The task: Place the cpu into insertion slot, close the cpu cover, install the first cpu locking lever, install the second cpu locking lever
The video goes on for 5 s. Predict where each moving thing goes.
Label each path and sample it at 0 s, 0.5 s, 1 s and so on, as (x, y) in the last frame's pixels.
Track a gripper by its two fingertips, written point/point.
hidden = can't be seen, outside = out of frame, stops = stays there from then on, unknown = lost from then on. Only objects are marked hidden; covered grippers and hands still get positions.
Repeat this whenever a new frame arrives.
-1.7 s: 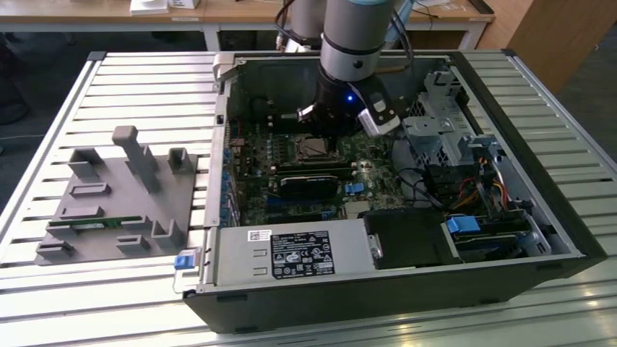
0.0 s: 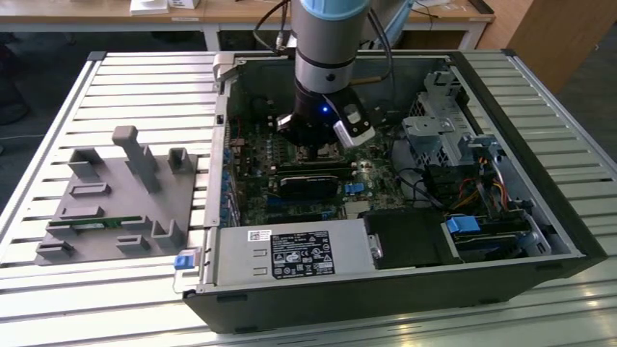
gripper: (312, 162)/(310, 162) (311, 160)/(310, 160) (308, 162)/(306, 162) (303, 163)/(302, 163) (303, 165)/(302, 165) (303, 166)/(301, 166) stops

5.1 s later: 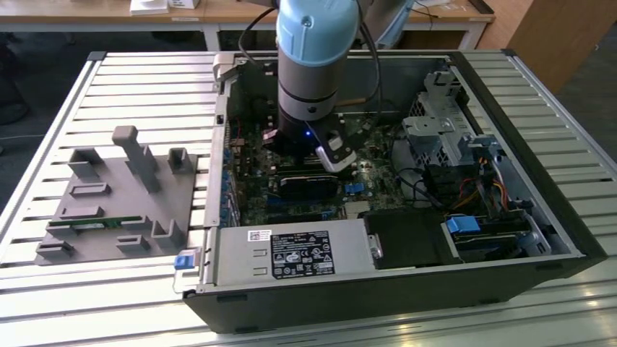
gripper: (299, 167)/(297, 167) (298, 167)/(297, 167) (298, 166)/(297, 166) (298, 165)/(297, 165) (298, 163)/(297, 163) (298, 160)/(297, 160) (299, 158)/(298, 158) (302, 156)/(300, 156) (306, 156)/(305, 156) (307, 151)/(306, 152) (313, 151)/(312, 151)

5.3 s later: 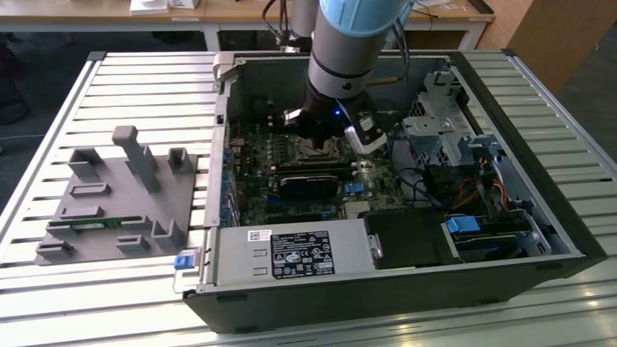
gripper: (317, 151)/(316, 151) (319, 153)/(318, 153) (318, 156)/(317, 156) (310, 158)/(309, 158) (305, 161)/(304, 161) (303, 164)/(302, 164) (303, 166)/(301, 166) stops

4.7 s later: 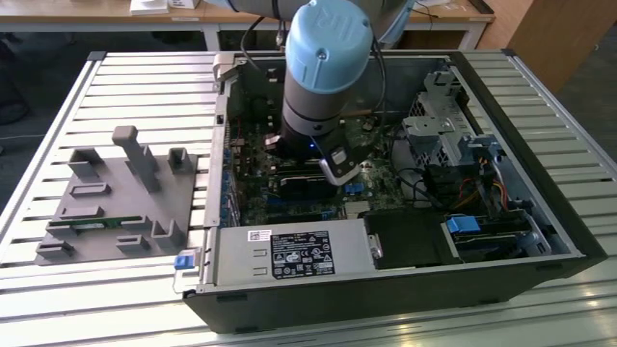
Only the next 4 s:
gripper: (299, 168)/(298, 168) (298, 168)/(297, 168) (297, 167)/(296, 167) (296, 166)/(295, 166) (295, 165)/(294, 165) (295, 164)/(294, 164) (295, 160)/(294, 160) (295, 155)/(294, 155) (295, 150)/(294, 150)

